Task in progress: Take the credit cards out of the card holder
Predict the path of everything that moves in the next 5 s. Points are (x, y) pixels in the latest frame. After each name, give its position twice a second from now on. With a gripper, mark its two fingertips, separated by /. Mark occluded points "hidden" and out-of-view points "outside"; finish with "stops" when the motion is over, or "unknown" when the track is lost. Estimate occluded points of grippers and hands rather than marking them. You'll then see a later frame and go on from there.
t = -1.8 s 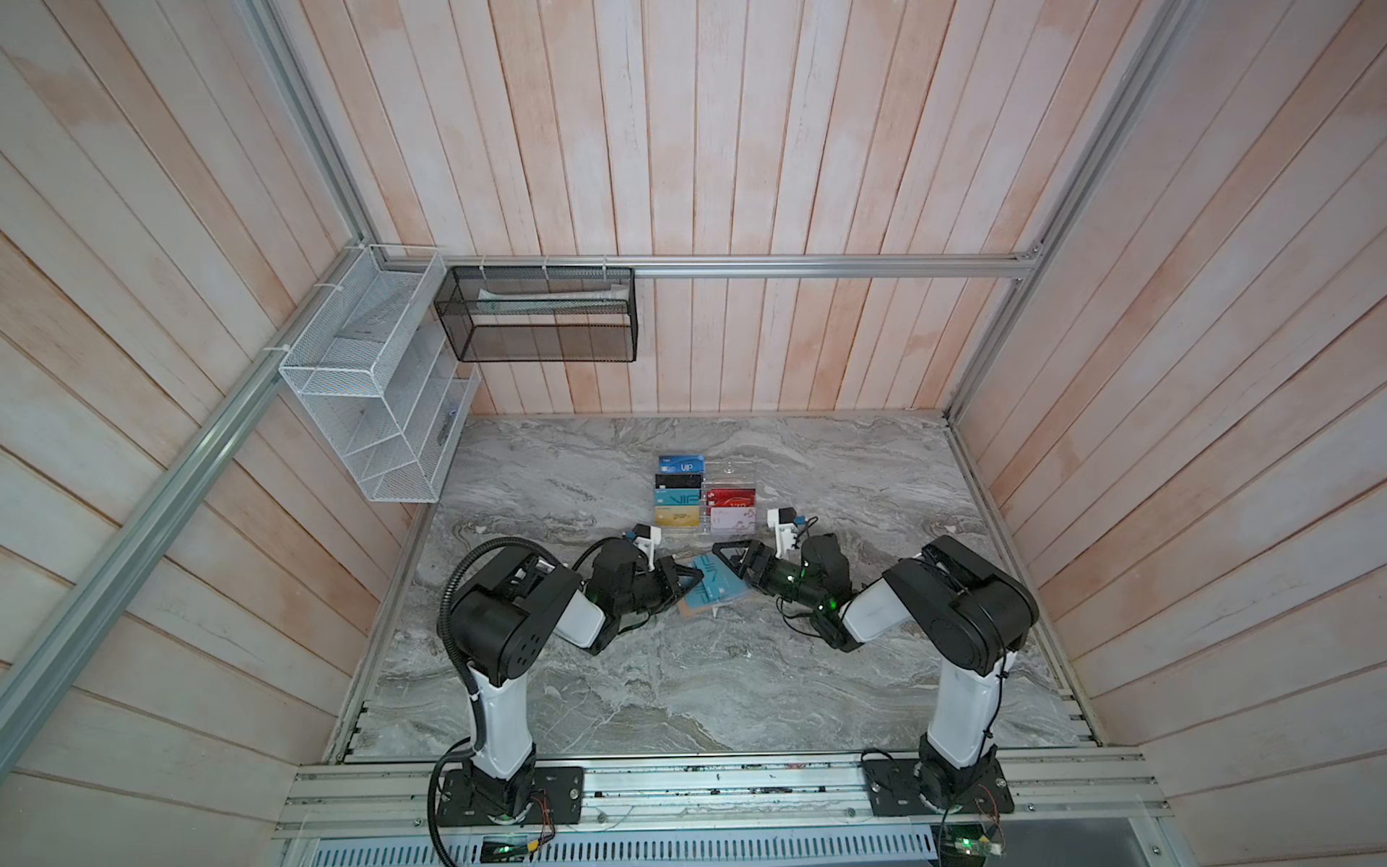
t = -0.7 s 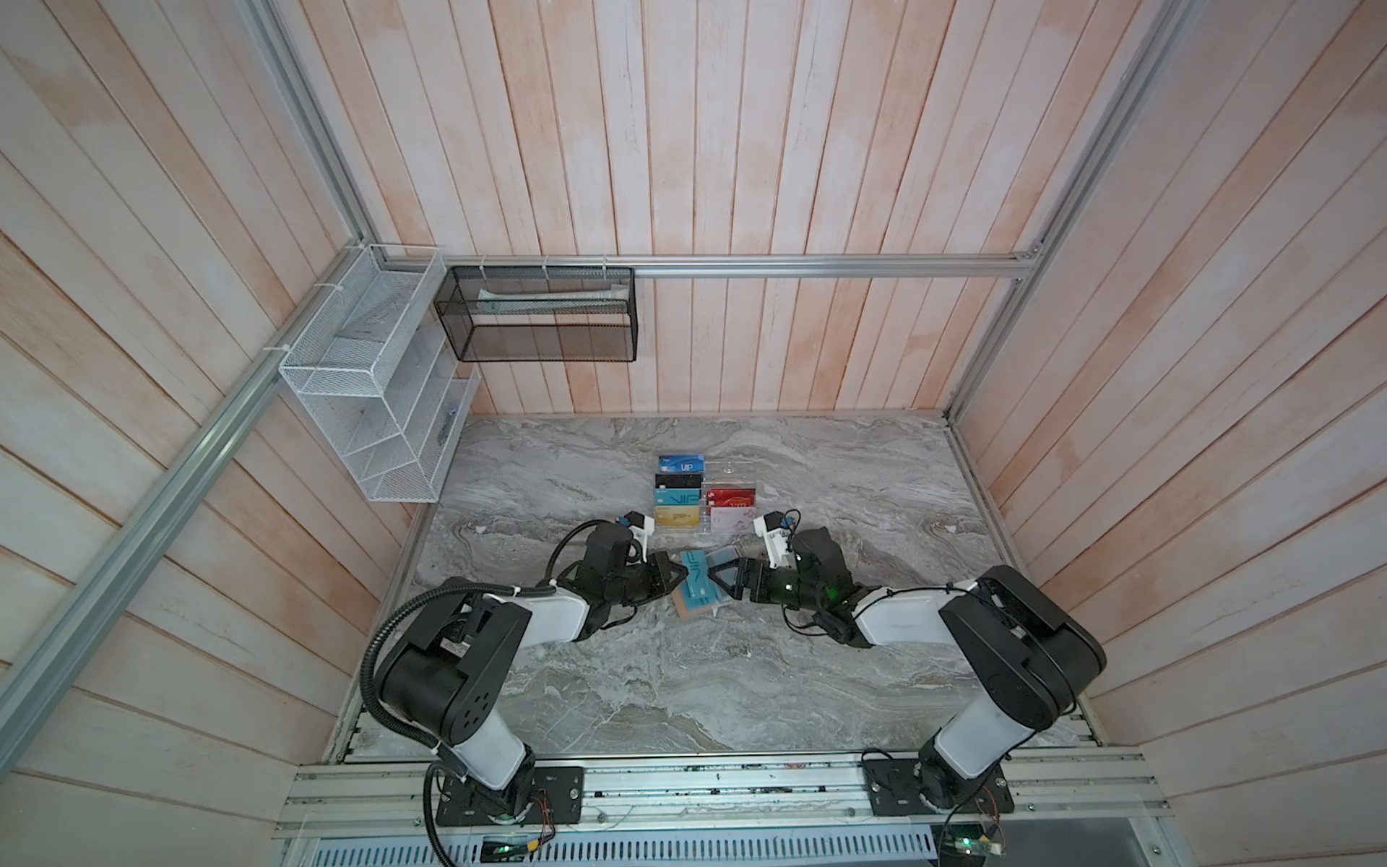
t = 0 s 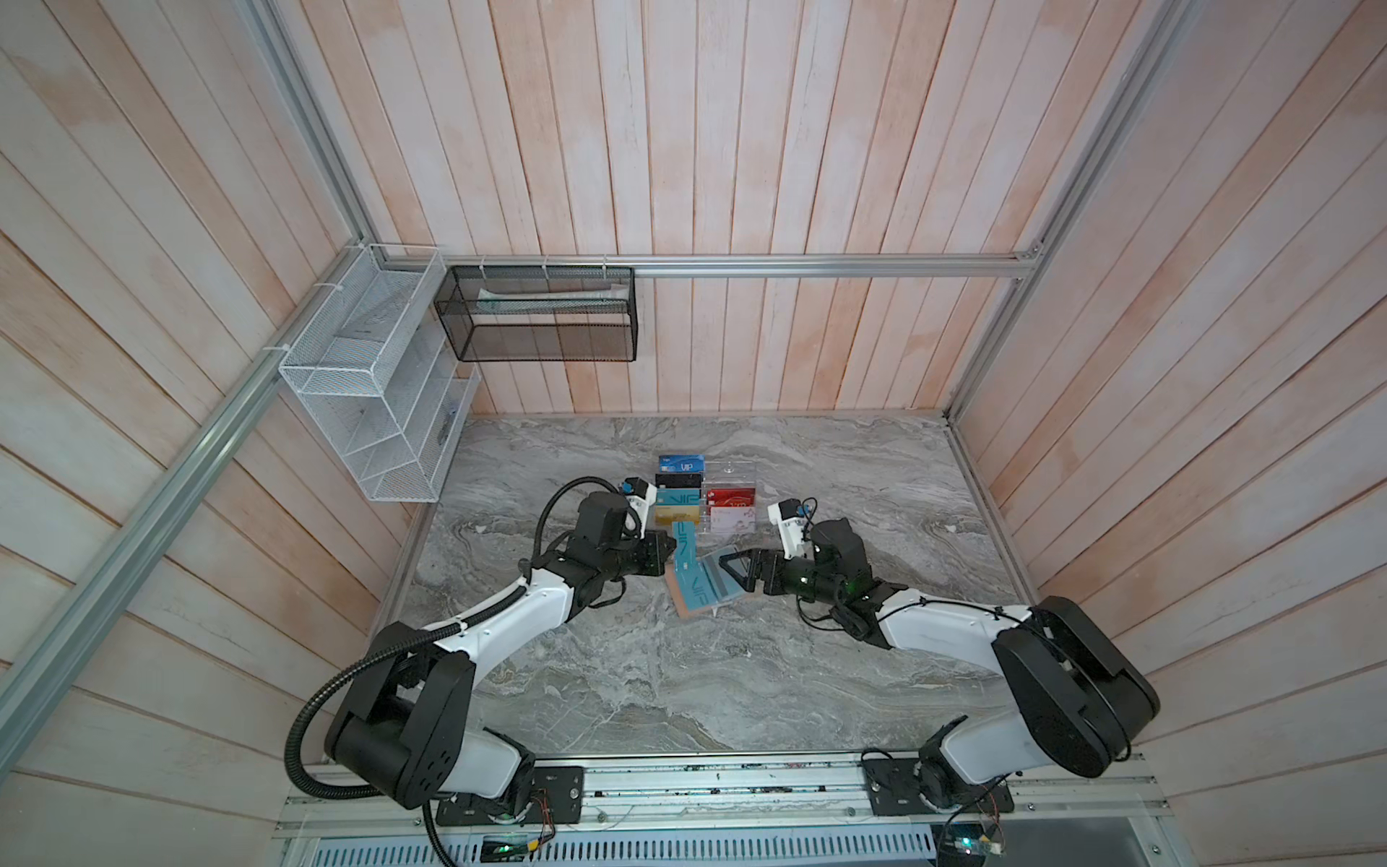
teal credit card: (683, 546) (674, 503) (683, 487) (692, 491) hidden hidden hidden hidden hidden hidden hidden
robot's left gripper: (675, 545)/(675, 545) (663, 498)/(663, 498) (660, 501)/(660, 502) (671, 476)/(671, 476) (678, 492)/(678, 492) stops
robot's right gripper: (722, 560)/(751, 561) (731, 553)/(767, 549) (734, 530)/(774, 525) (741, 525)/(783, 520) (751, 521)/(793, 518) (759, 525)/(800, 522) (757, 531)/(798, 527) stops

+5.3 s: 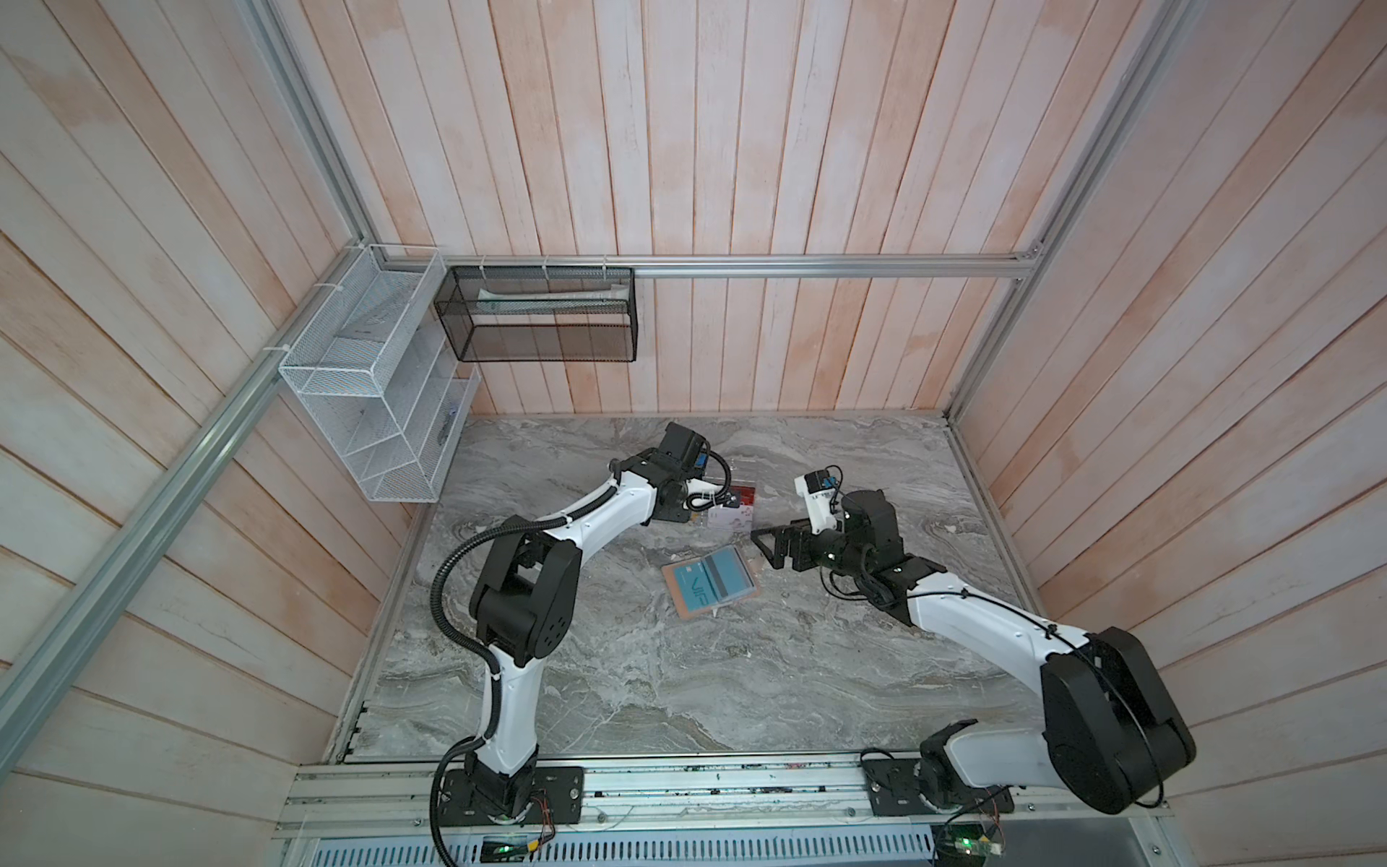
robot's left gripper: (682, 494)/(681, 494) (681, 489)/(681, 489) (681, 483)/(680, 488) (664, 429)/(674, 479) (586, 427)/(641, 447) (592, 498)/(626, 473) (613, 509)/(637, 479) (617, 520)/(638, 489) (619, 522)/(639, 492) (627, 529)/(648, 500) (652, 564)/(669, 533)
robot's right gripper: (753, 534)/(790, 525) (753, 533)/(790, 524) (753, 534)/(790, 525) (755, 532)/(793, 523) (724, 512)/(766, 497) (691, 502)/(733, 478) (690, 495)/(732, 472) (689, 488)/(731, 468) (690, 485)/(735, 466) (711, 471)/(762, 458) (715, 565)/(753, 554)

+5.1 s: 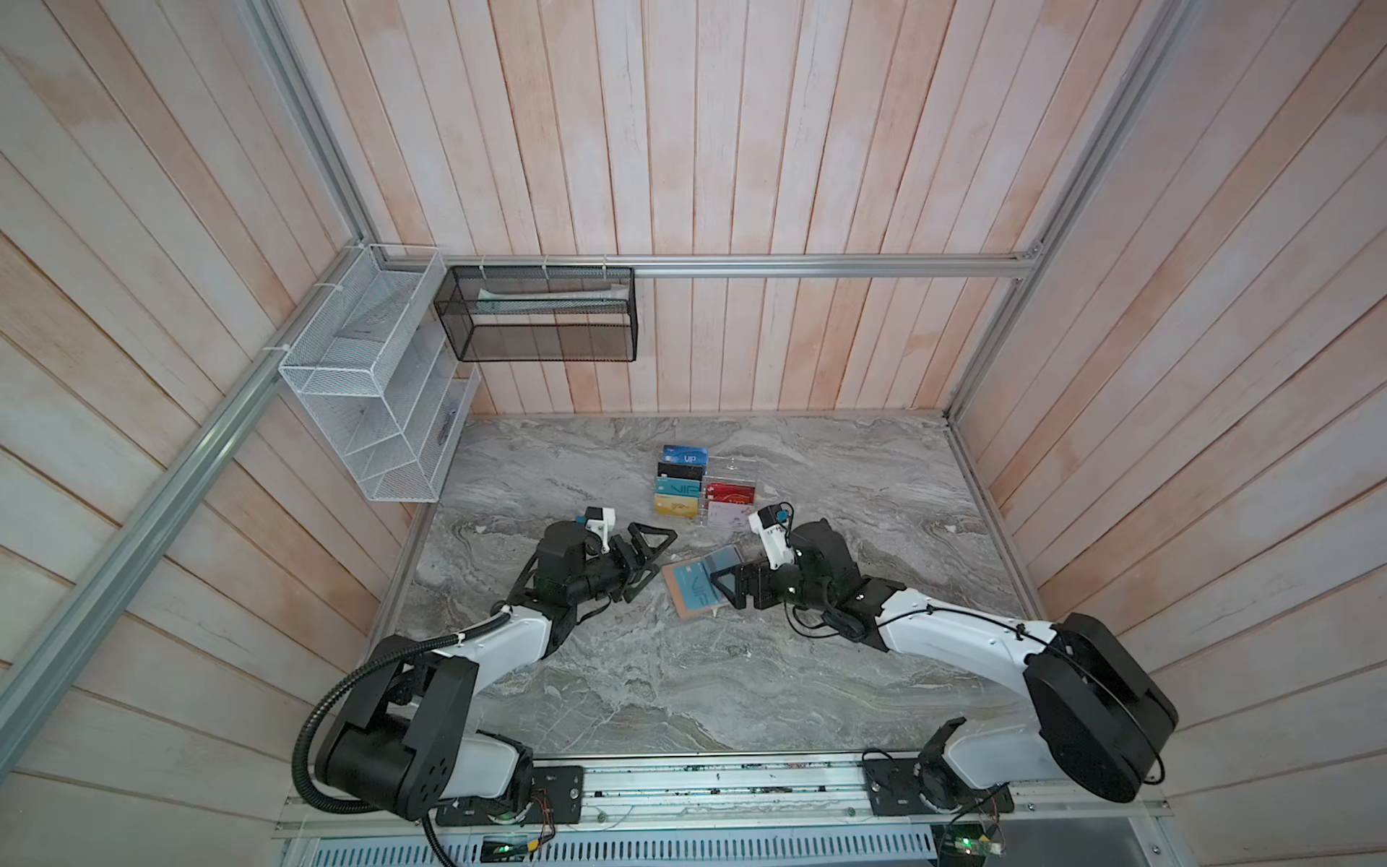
robot's left gripper: (659, 567)/(676, 535) (677, 581)/(692, 546) (678, 586)/(693, 550) (677, 587)/(693, 552) (677, 586)/(694, 552) (684, 584)/(701, 550) (689, 581)/(704, 549) stops
robot's right gripper: (713, 577)/(748, 567) (699, 589)/(726, 583) (694, 592)/(719, 590) (693, 593)/(718, 593) (696, 592)/(720, 593) (696, 594)/(720, 596) (710, 589)/(735, 593) stops

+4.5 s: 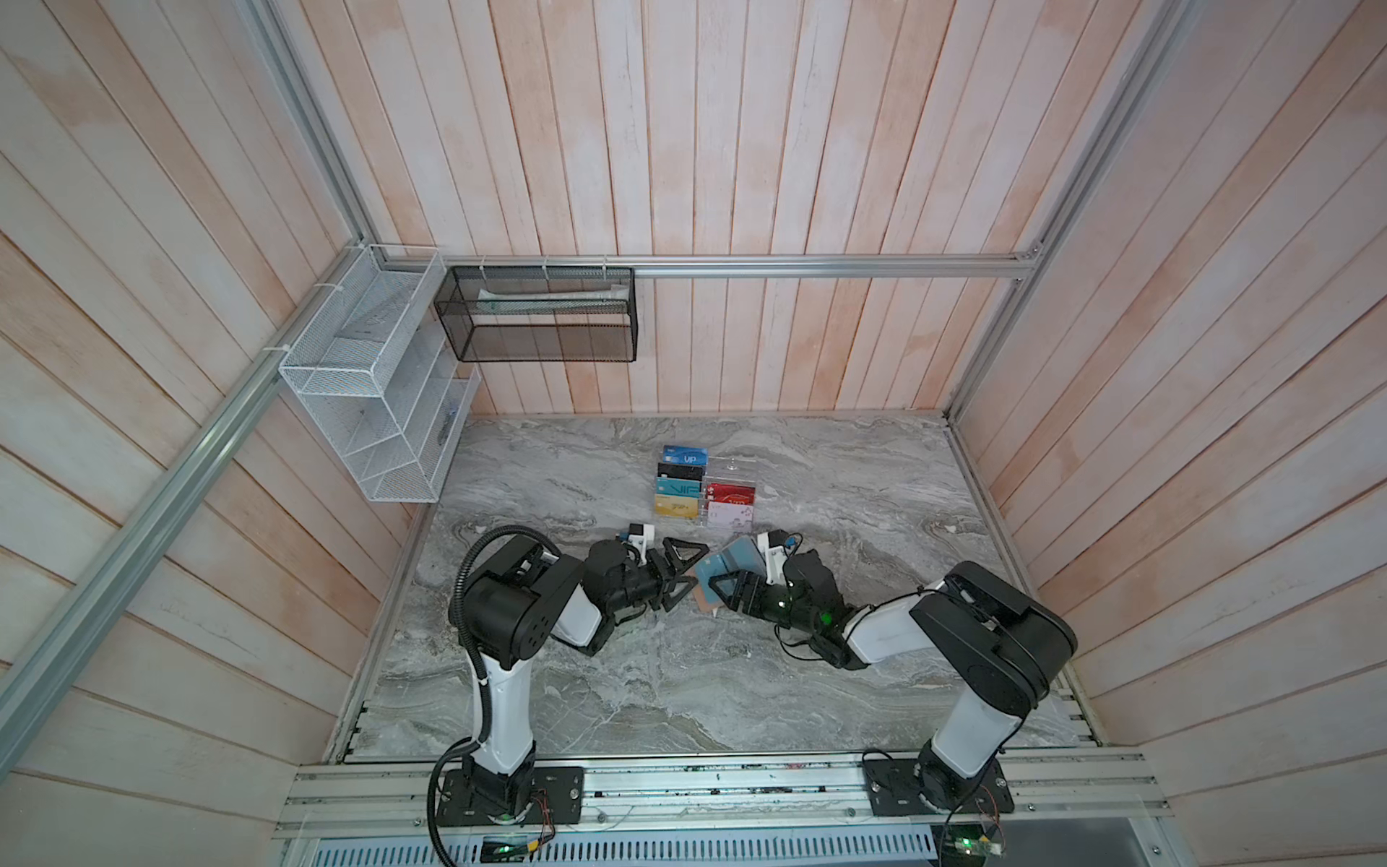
robot's left gripper: (696, 582)/(707, 552) (696, 582)/(707, 552) (697, 582)/(706, 552) (696, 582)/(706, 552) (700, 584)/(709, 556) (702, 587)/(712, 561) (704, 589)/(709, 579) (708, 588)/(710, 586) (712, 596)/(712, 596) (717, 606)/(717, 605) (723, 601)/(723, 601)

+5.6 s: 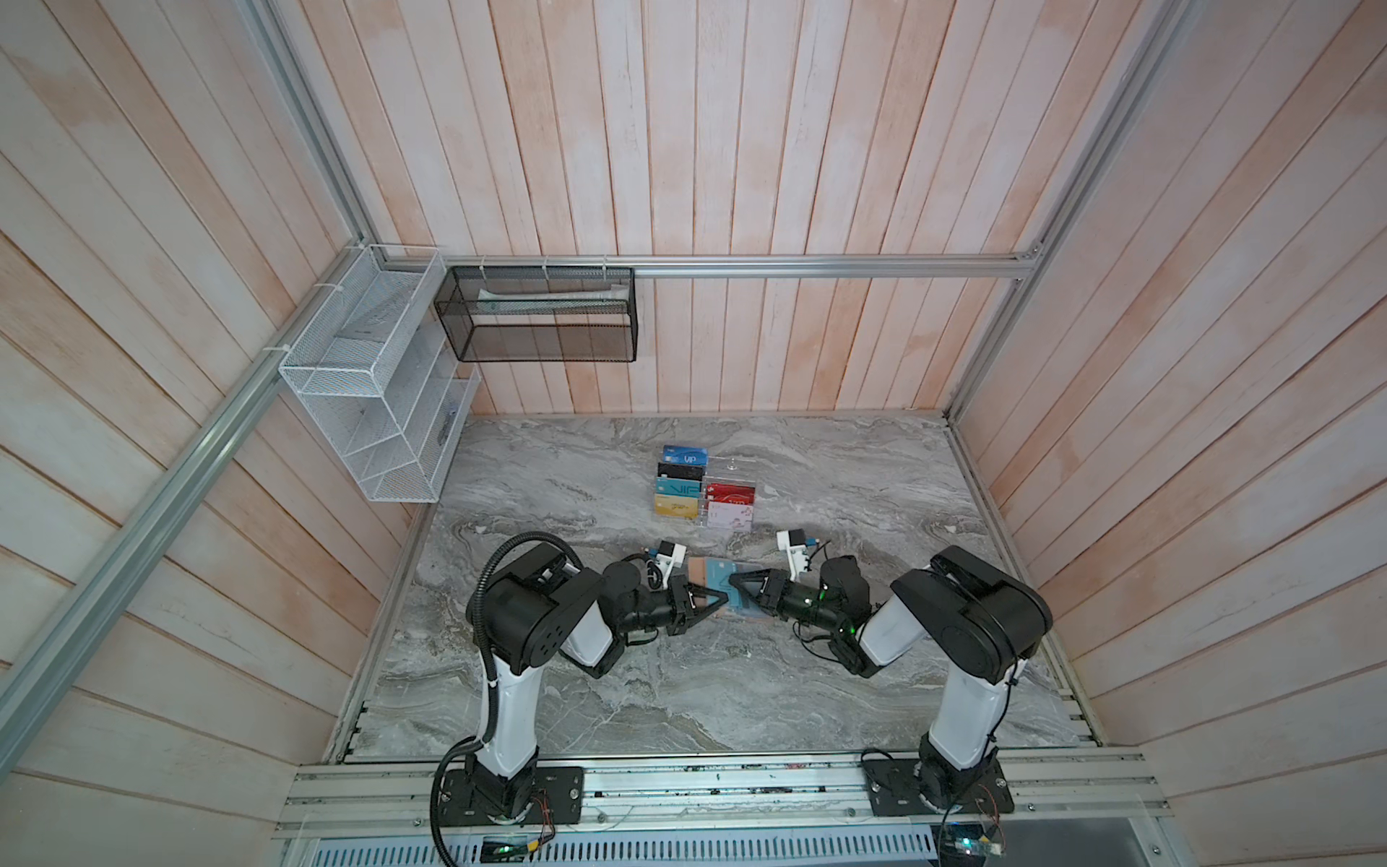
second teal credit card: (720, 581) (721, 582) (722, 583) (725, 586) (729, 590) (730, 592) (730, 590) (730, 590) (733, 589) (741, 586) (749, 579)

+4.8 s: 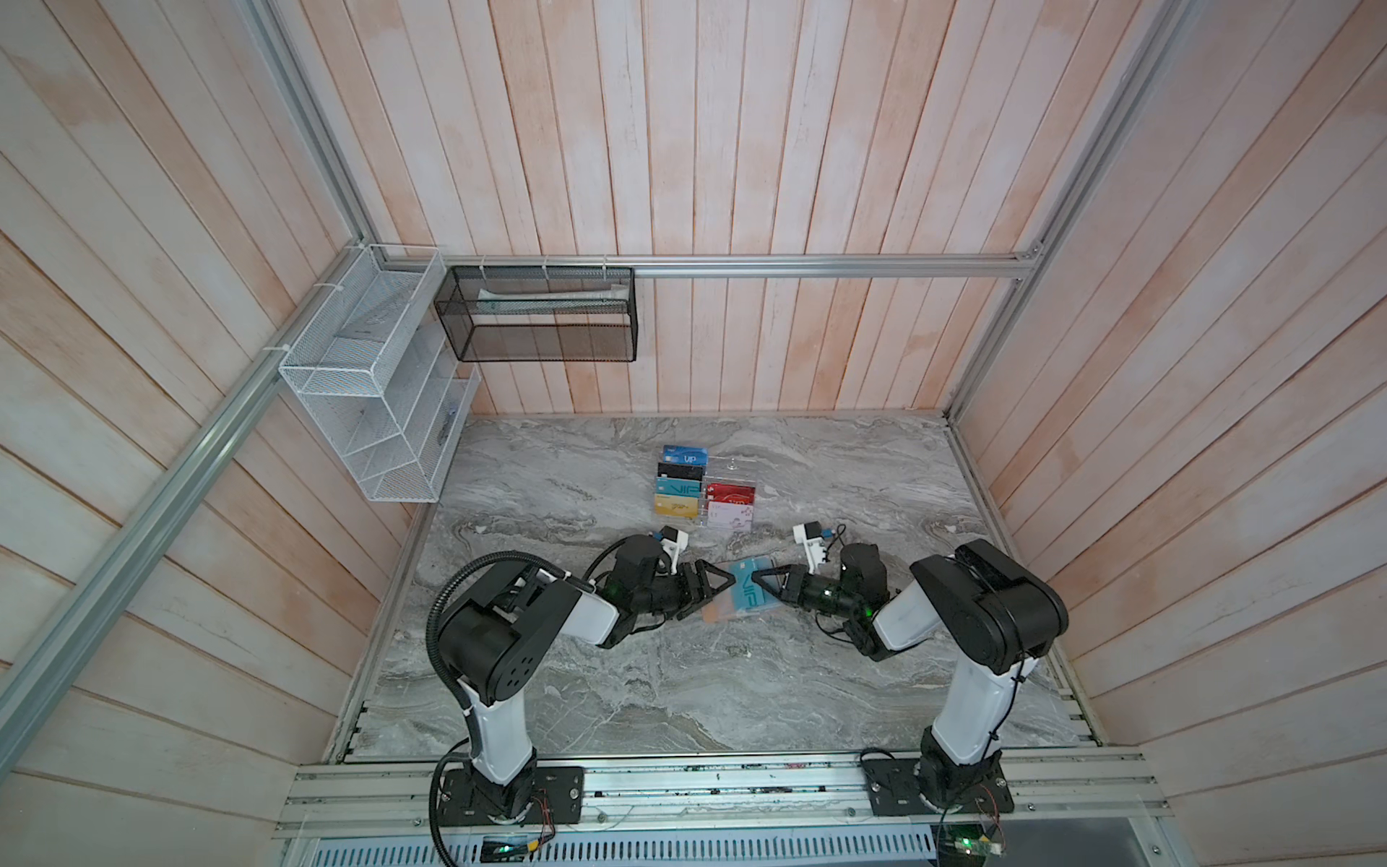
second teal credit card: (748, 583) (751, 565) (756, 520) (745, 475) (709, 463) (684, 463) (678, 471) (674, 479) stops
robot's left gripper: (714, 595)/(734, 581) (711, 598)/(733, 582) (703, 585)/(729, 567) (660, 548)/(698, 537) (631, 555)/(675, 550) (626, 561)/(670, 560) (628, 554)/(673, 554) (623, 557)/(667, 556) (615, 554)/(657, 548) stops
robot's right gripper: (754, 576)/(754, 576) (755, 559)/(756, 560) (760, 512)/(761, 512) (748, 465)/(750, 464) (706, 462)/(707, 461) (676, 468)/(677, 467) (669, 477)/(670, 475) stops

